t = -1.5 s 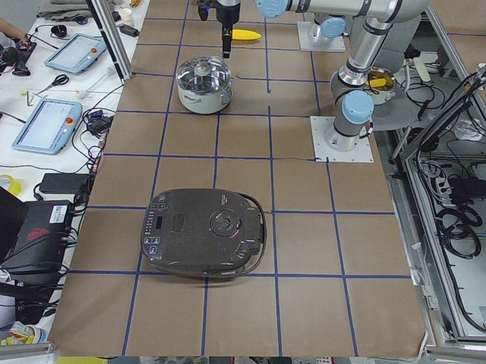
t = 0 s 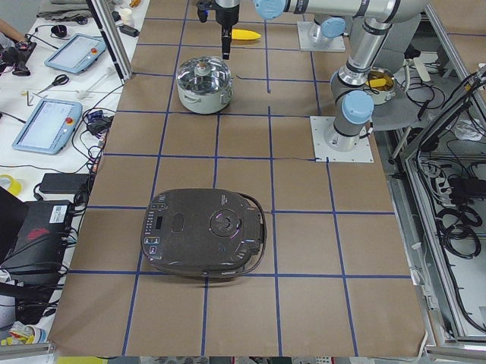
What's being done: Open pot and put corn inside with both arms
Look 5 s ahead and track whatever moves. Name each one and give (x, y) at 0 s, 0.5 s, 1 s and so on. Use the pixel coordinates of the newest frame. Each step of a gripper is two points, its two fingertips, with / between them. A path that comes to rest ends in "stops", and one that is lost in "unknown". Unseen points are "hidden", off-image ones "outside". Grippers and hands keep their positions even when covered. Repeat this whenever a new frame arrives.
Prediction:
glass pot lid: (204, 74) (204, 74) (204, 74) (204, 74) (204, 74) (204, 74) (203, 73) (202, 70) (201, 62) (201, 97) (201, 133)
robot's left gripper: (226, 61)/(227, 46) (226, 60)/(226, 45) (225, 60)/(225, 44) (207, 64)/(208, 50) (204, 71)/(205, 58) (202, 75)/(203, 62) (202, 75)/(203, 66) (201, 70)/(202, 63) (196, 67)/(197, 59) (194, 110)/(195, 100) (196, 142)/(198, 133)
robot's right gripper: outside outside outside outside outside outside outside outside (236, 9)/outside (239, 24)/(241, 14) (240, 37)/(241, 28)

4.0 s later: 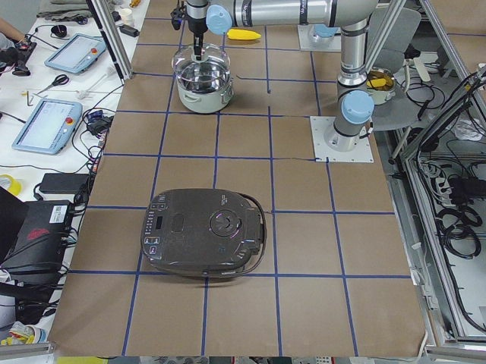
glass pot lid: (200, 61) (201, 97) (201, 133) (202, 153) (203, 158) stops
yellow corn cob: (244, 35) (244, 35) (244, 35) (242, 34) (240, 31) (229, 32) (214, 35) (200, 39) (200, 53) (202, 67) (203, 79)
robot's left gripper: (196, 67)/(196, 59) (194, 111)/(195, 101) (196, 143)/(198, 133) (201, 155)/(203, 146) (202, 159)/(203, 149) (203, 160)/(204, 150) (200, 156)/(202, 139) (204, 122)/(204, 105) (220, 97)/(218, 80) (236, 81)/(233, 64) (236, 72)/(234, 56)
robot's right gripper: (236, 9)/outside (239, 24)/(241, 15) (240, 37)/(241, 28) (241, 42)/(242, 33) (238, 41)/(239, 36) (225, 28)/(225, 24) (207, 28)/(209, 24) (199, 48)/(200, 44) (198, 64)/(200, 60) (198, 75)/(200, 71) (199, 75)/(202, 63)

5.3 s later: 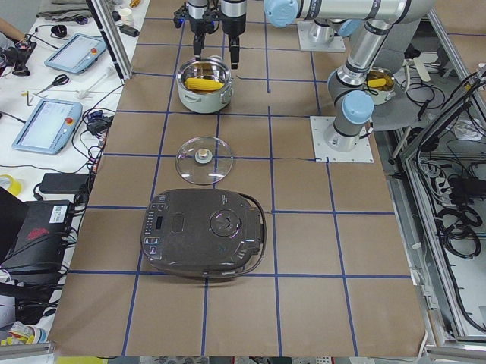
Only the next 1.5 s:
robot's left gripper: (234, 71)/(233, 55) (226, 61)/(225, 46) (222, 56)/(221, 41) (224, 55)/(224, 40)
robot's right gripper: (200, 66)/(203, 55) (208, 26)/(211, 16) (230, 7)/outside (233, 2)/outside

